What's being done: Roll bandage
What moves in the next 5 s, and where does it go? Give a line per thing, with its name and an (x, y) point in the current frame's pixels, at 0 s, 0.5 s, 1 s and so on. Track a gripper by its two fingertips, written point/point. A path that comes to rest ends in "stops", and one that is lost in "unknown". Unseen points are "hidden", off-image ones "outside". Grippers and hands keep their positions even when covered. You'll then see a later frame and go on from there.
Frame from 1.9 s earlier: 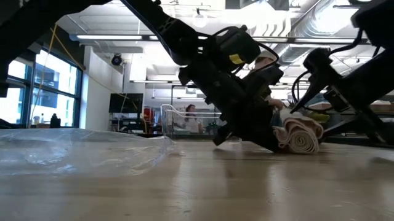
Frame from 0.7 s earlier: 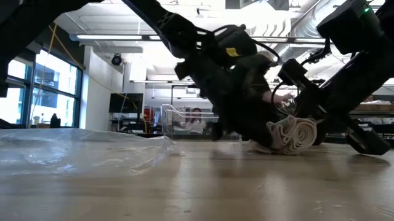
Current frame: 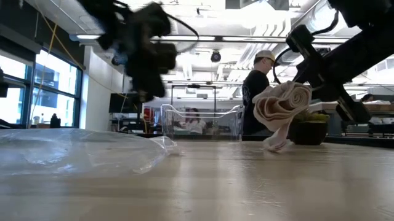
beige rolled bandage: (281, 109) (285, 110) (286, 110) (278, 98) (244, 47) (228, 21) (227, 20) (227, 22) (227, 23) (229, 29) (238, 46)
clear plastic zip bag: (77, 152) (77, 152) (78, 151) (91, 143) (171, 109) (196, 95) (189, 96) (201, 92) (224, 84) (213, 81) (153, 63)
robot's left gripper: (166, 97)/(166, 97) (125, 142)/(121, 129) (117, 156)/(110, 150) (128, 121)/(128, 121) (184, 60)/(184, 60) (193, 52)/(193, 52) (170, 59)/(170, 59) (191, 55)/(191, 55) (215, 46)/(215, 46) (205, 37)/(205, 37) (209, 24)/(209, 24)
robot's right gripper: (278, 102)/(280, 105) (281, 105)/(283, 108) (281, 105)/(284, 108) (276, 95)/(278, 99) (238, 22)/(238, 26) (225, 10)/(226, 14) (225, 10)/(225, 13) (221, 9)/(222, 13) (219, 4)/(220, 8) (225, 21)/(226, 25) (232, 34)/(233, 38)

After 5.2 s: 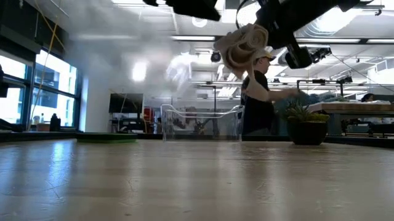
beige rolled bandage: (243, 53) (262, 84) (266, 108) (265, 136) stops
clear plastic zip bag: (128, 54) (105, 172) (105, 172) (105, 172) (105, 172) (105, 172) (103, 168) (99, 158) (132, 104) (170, 53) (198, 50)
robot's left gripper: (218, 16)/(218, 16) (161, 55)/(161, 55) (102, 56)/(102, 56) (79, 38)/(79, 38) (39, 81)/(22, 66) (25, 135)/(30, 106) (9, 173)/(17, 151) outside (54, 88)/(54, 88) outside outside
robot's right gripper: (237, 46)/(239, 49) (257, 77)/(259, 80) (260, 92)/(274, 104) (257, 92)/(275, 104) (283, 52)/(300, 66) (317, 56)/(333, 72) (316, 56)/(333, 71) (309, 56)/(327, 71) (284, 14)/(297, 36) outside outside

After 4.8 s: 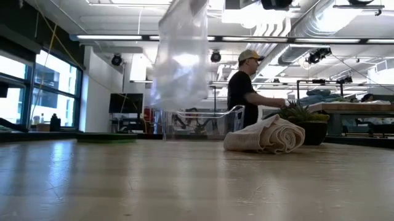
clear plastic zip bag: (181, 54) (225, 44) (217, 40) (210, 36) (205, 34) (201, 33) (206, 30) (237, 43) (235, 47) (239, 46) (247, 44)
robot's right gripper: outside outside outside outside/(230, 0) outside/(234, 2) outside outside outside outside outside outside

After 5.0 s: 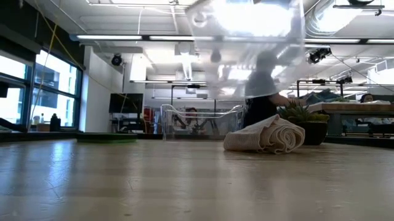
clear plastic zip bag: (247, 44) (246, 46) (244, 47) (244, 47) (243, 47) (239, 47) (230, 48) (224, 49) (231, 47) (234, 44) (230, 37)
robot's left gripper: outside outside outside outside (228, 3)/(220, 9) (213, 14)/(212, 14) (208, 8)/(208, 8) (210, 10)/(210, 10) (212, 12)/(212, 12) (217, 2)/(217, 2) outside
robot's right gripper: outside outside outside outside outside (239, 0)/(239, 0) (265, 24)/(265, 24) (263, 22)/(263, 22) outside outside/(239, 10) outside/(248, 11)

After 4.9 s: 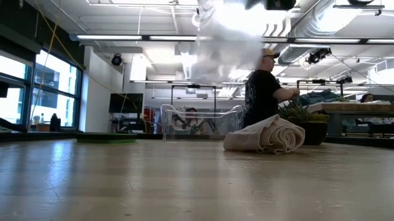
clear plastic zip bag: (229, 37) (236, 38) (241, 39) (245, 39) (247, 41) (246, 42) (284, 50) (332, 59) (343, 58) (345, 55) (347, 51)
robot's left gripper: outside outside outside outside outside outside outside (175, 33)/(171, 21) (241, 59)/(241, 49) (271, 93)/(264, 101) (264, 106)/(249, 114)
robot's right gripper: outside/(246, 10) outside/(248, 10) (258, 13)/(258, 14) (255, 7)/(255, 7) (255, 5)/(255, 5) (255, 5)/(255, 5) (274, 17)/(274, 17) (332, 16)/(332, 16) (366, 19)/(366, 19) (361, 14)/(361, 14) (352, 18)/(352, 18)

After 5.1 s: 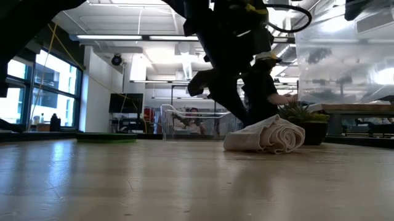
beige rolled bandage: (265, 136) (259, 119) (253, 102) (247, 85) (258, 40) (267, 6) (267, 12) (267, 16) (264, 13) (266, 12) (268, 8)
clear plastic zip bag: (348, 50) (341, 52) (335, 53) (329, 54) (312, 55) (302, 56) (314, 54) (321, 50) (313, 42) hidden hidden
robot's left gripper: (265, 109)/(248, 118) (270, 134)/(252, 145) (277, 150)/(276, 151) (240, 74)/(239, 73) outside outside outside outside (264, 4)/(265, 4) outside outside
robot's right gripper: (349, 19)/(349, 19) (339, 15)/(339, 15) (340, 15)/(340, 15) (333, 23)/(333, 23) (307, 31)/(307, 31) (299, 19)/(299, 19) (285, 17)/(285, 17) (282, 8)/(282, 8) outside outside outside

